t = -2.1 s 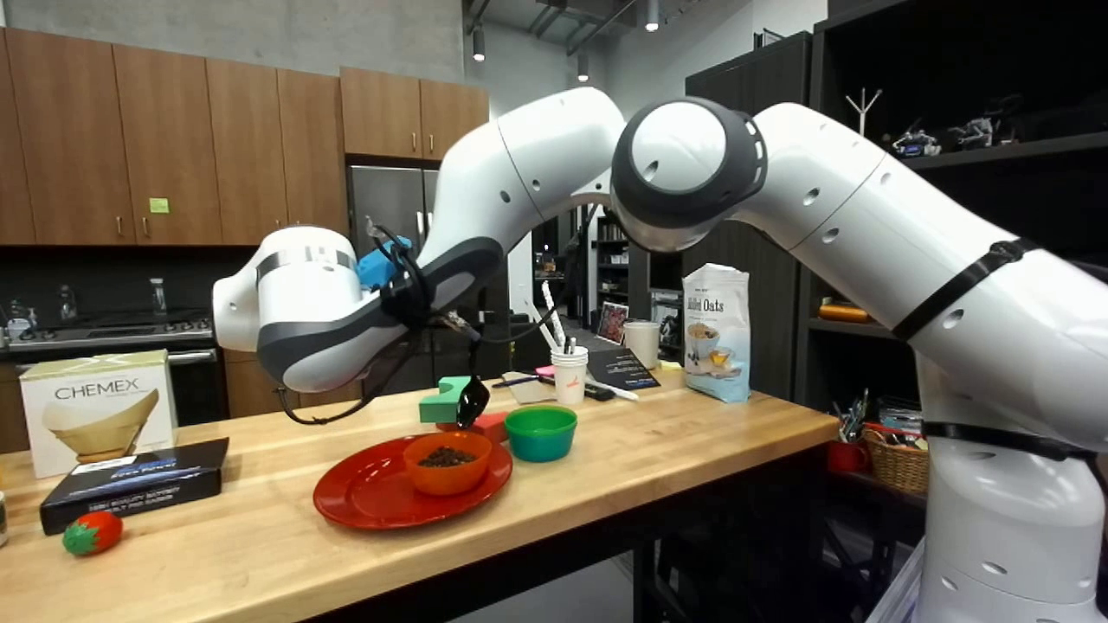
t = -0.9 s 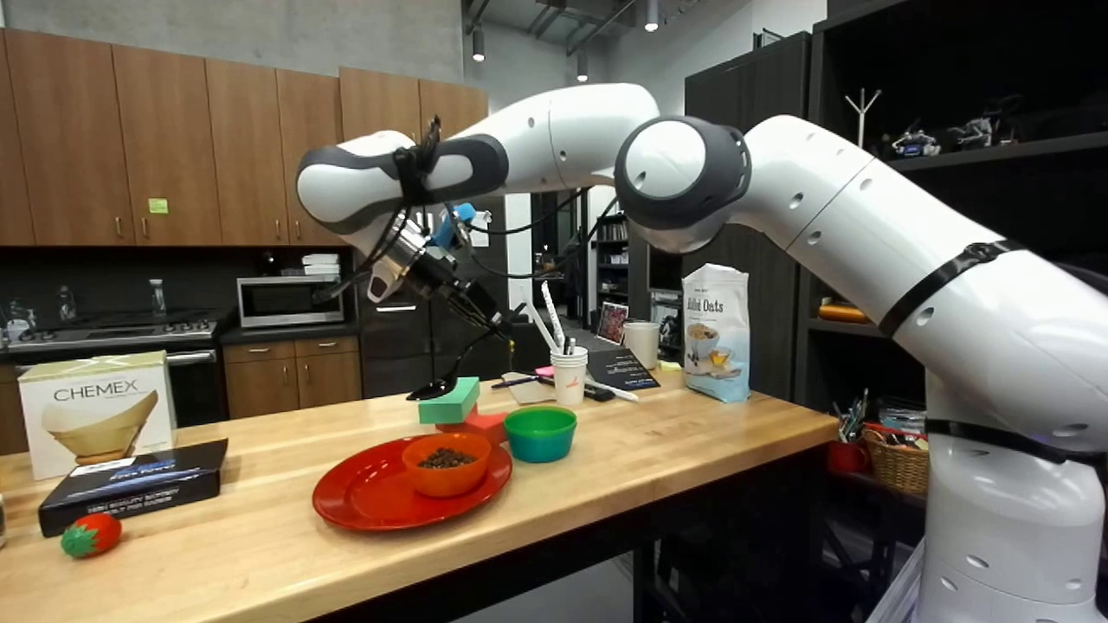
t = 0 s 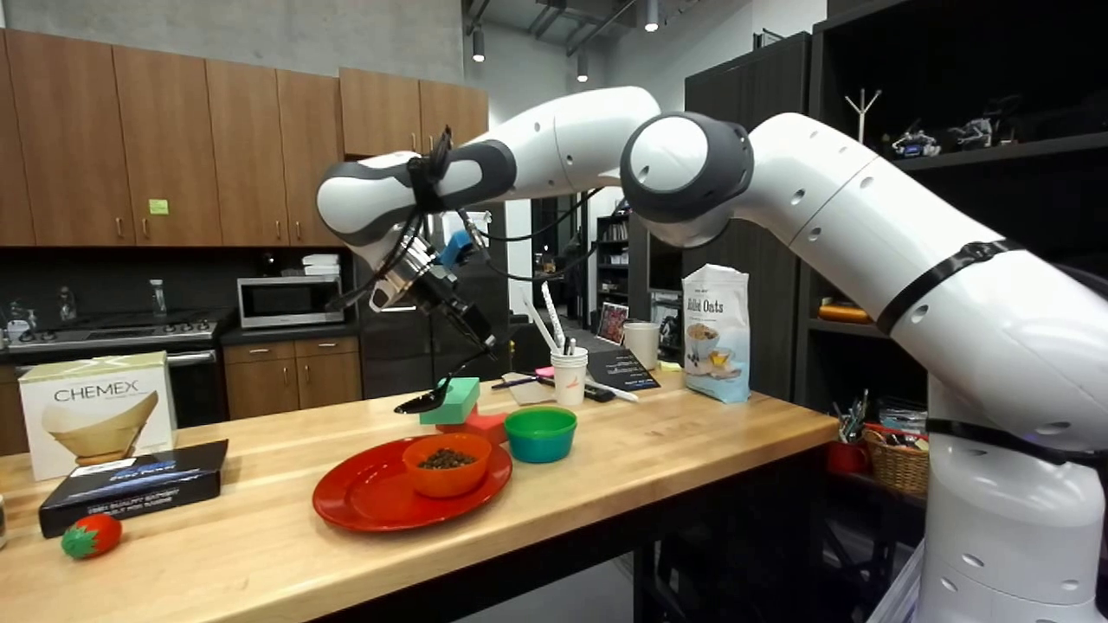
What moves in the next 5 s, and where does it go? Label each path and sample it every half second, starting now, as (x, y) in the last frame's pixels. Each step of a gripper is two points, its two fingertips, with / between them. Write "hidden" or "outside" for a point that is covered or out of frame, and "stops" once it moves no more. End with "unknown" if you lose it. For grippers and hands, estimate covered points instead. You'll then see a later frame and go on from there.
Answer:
black serving spoon: (441, 382) (435, 395) (464, 396) (487, 404) (488, 405) (482, 408) (475, 412) (468, 415) stops
gripper: (500, 357)/(504, 356) (499, 364)/(503, 365) (522, 358)/(527, 359) (544, 375)/(549, 375) (548, 378)/(552, 378) (528, 387)/(533, 389) (533, 388)/(538, 390) (517, 385)/(524, 388) (507, 382)/(515, 385) stops

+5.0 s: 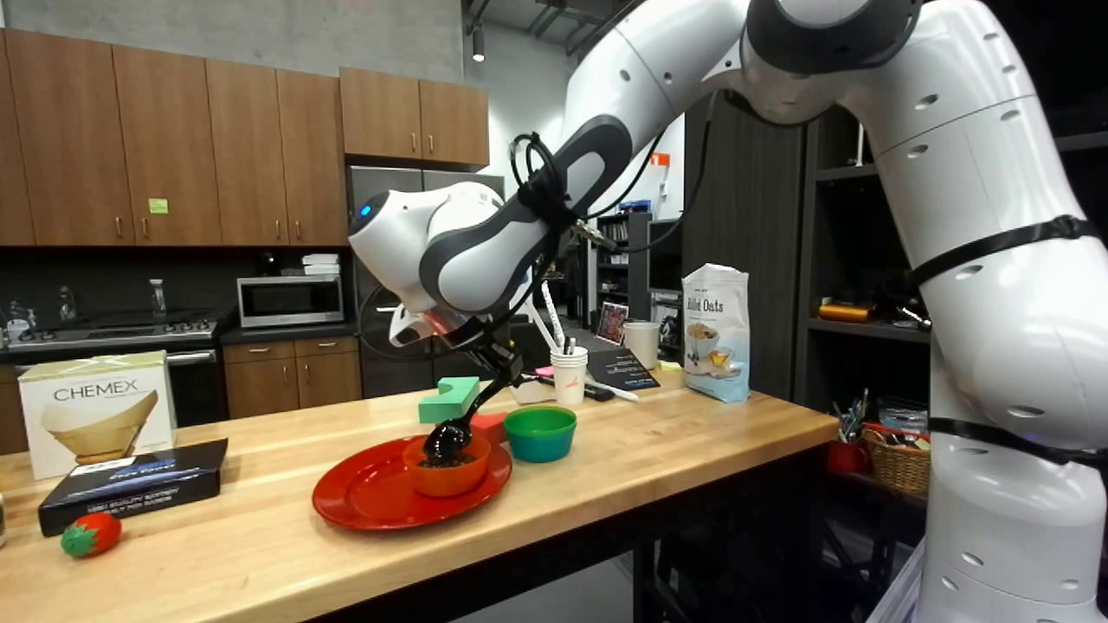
black serving spoon: (464, 422) (465, 421) (466, 419) (459, 417) (457, 414) (458, 413) (461, 415) (465, 424) (469, 430) (478, 436) (488, 442)
gripper: (509, 379)/(518, 383) (509, 377)/(519, 381) (509, 376)/(519, 380) (505, 377)/(514, 382) (505, 377)/(513, 382) (507, 378)/(515, 384) (512, 377)/(520, 383) (517, 384)/(525, 390) (513, 395)/(522, 401) (520, 422)/(529, 426) (537, 421)/(544, 422)

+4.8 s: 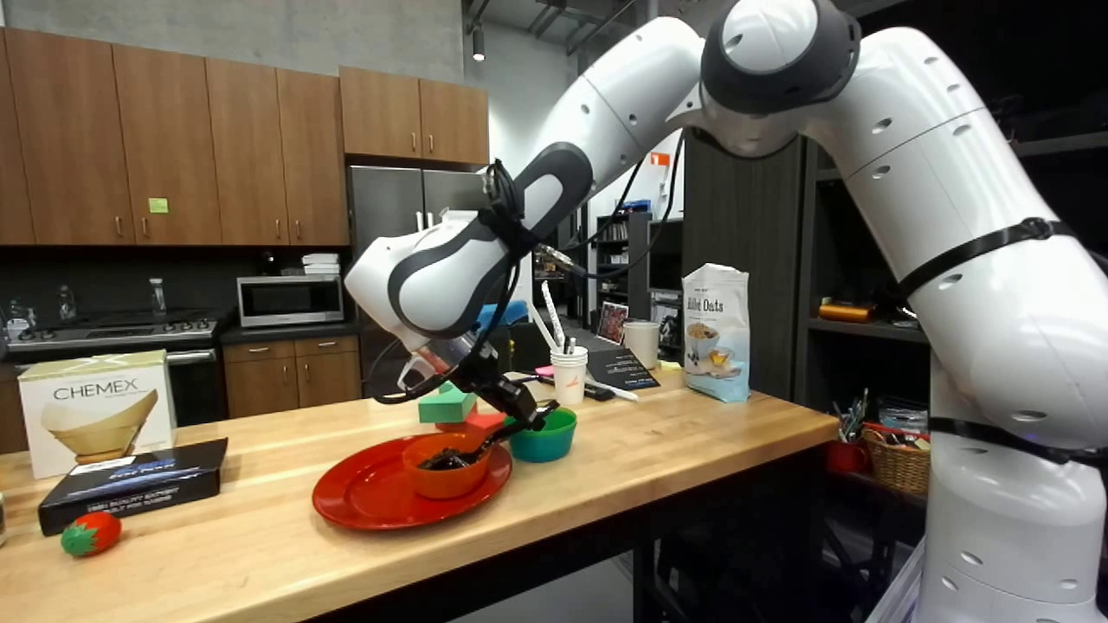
gripper: (533, 426)/(541, 428) (535, 411)/(542, 413) (537, 405)/(543, 406) (529, 392)/(534, 394) (528, 392)/(533, 393) (524, 396)/(529, 398) (513, 412)/(516, 412) (508, 418)/(517, 419) (506, 408)/(524, 413) (514, 401)/(539, 406) (518, 400)/(547, 408)

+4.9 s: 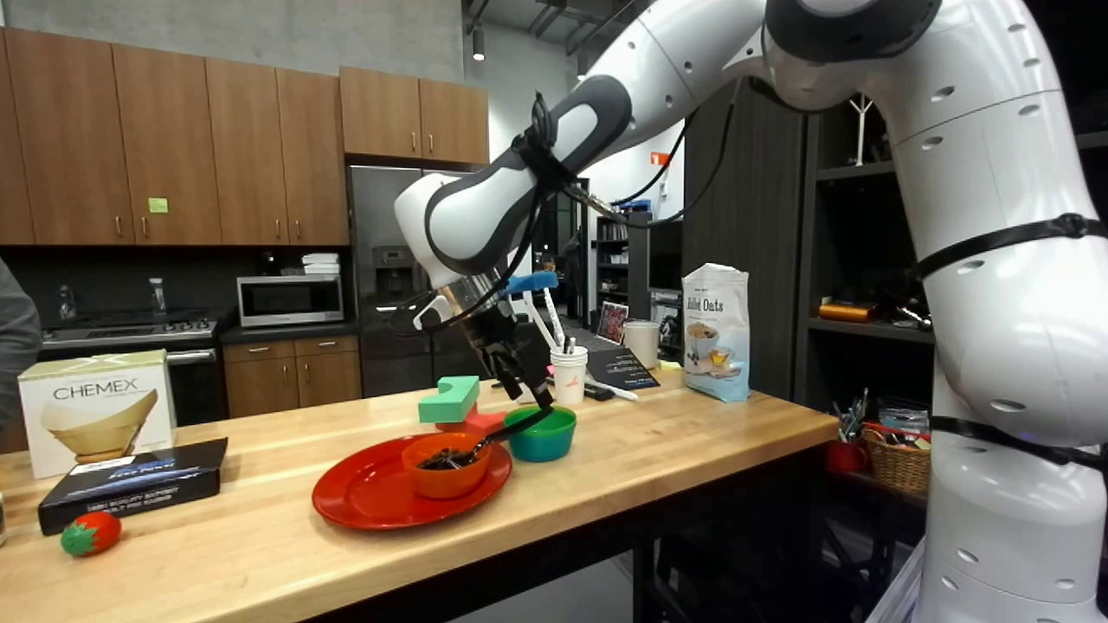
black serving spoon: (487, 443) (488, 442) (489, 442) (490, 441) (489, 441) (488, 441) (485, 441) (482, 441) (475, 437) (469, 422) (474, 421)
gripper: (518, 399)/(546, 407) (520, 405)/(551, 416) (524, 404)/(553, 417) (526, 401)/(553, 415) (525, 408)/(551, 422) (531, 417)/(552, 428) (540, 426)/(547, 430) (541, 425)/(547, 428) (536, 409)/(543, 412) (530, 385)/(537, 389) (528, 377)/(537, 381)

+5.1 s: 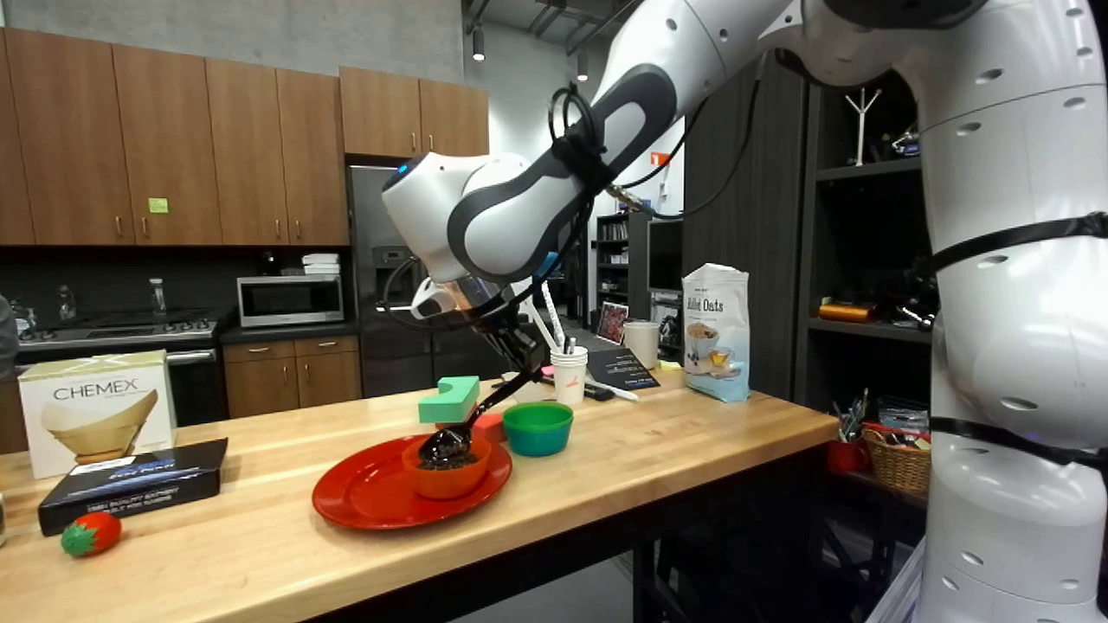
black serving spoon: (474, 421) (486, 408) (479, 405) (482, 407) (482, 406) (472, 399) (464, 397) (461, 394) (466, 386) (472, 379) (476, 378)
gripper: (529, 375)/(537, 379) (538, 354)/(547, 358) (528, 345)/(537, 349) (526, 348)/(535, 351) (517, 344)/(526, 346) (496, 330)/(505, 331) (479, 322)/(489, 321) (464, 320)/(473, 317) (462, 308)/(471, 304) (463, 297)/(471, 293) (465, 295)/(472, 290)

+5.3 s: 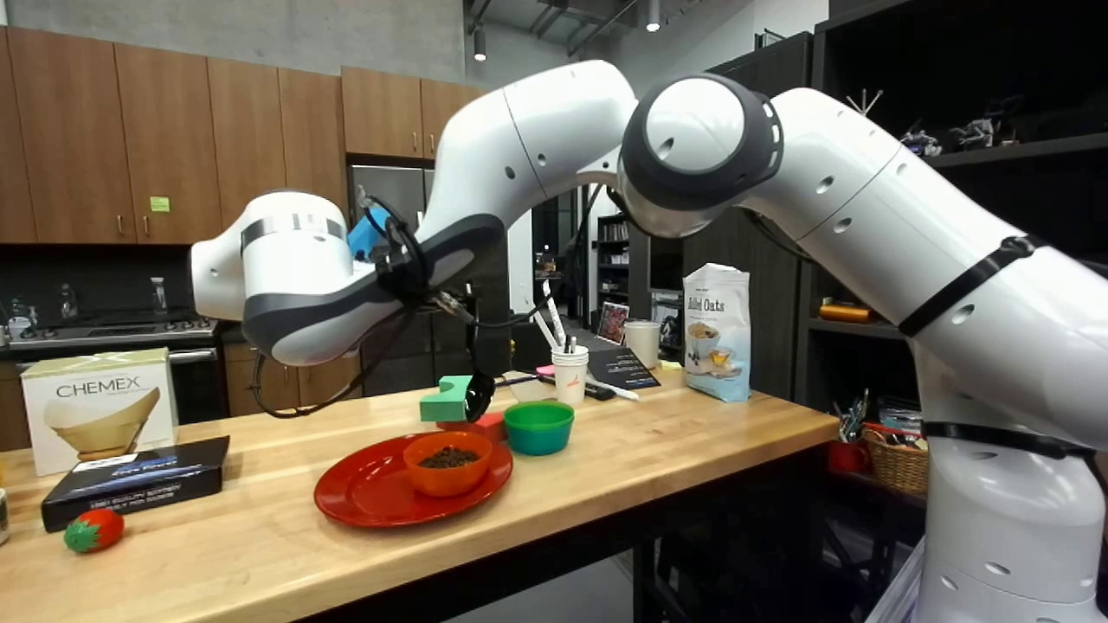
black serving spoon: (476, 381) (471, 361) (464, 354) (476, 358) (505, 365) (537, 364) (557, 366) (566, 368) (572, 367) stops
gripper: (475, 299)/(482, 294) (500, 294)/(507, 292) (521, 303)/(527, 302) (529, 336)/(532, 337) (569, 340)/(573, 342) (602, 337)/(606, 340) (620, 340)/(623, 343) (628, 343)/(630, 347) (642, 333)/(644, 338) (645, 331)/(647, 336) (628, 351)/(631, 357)

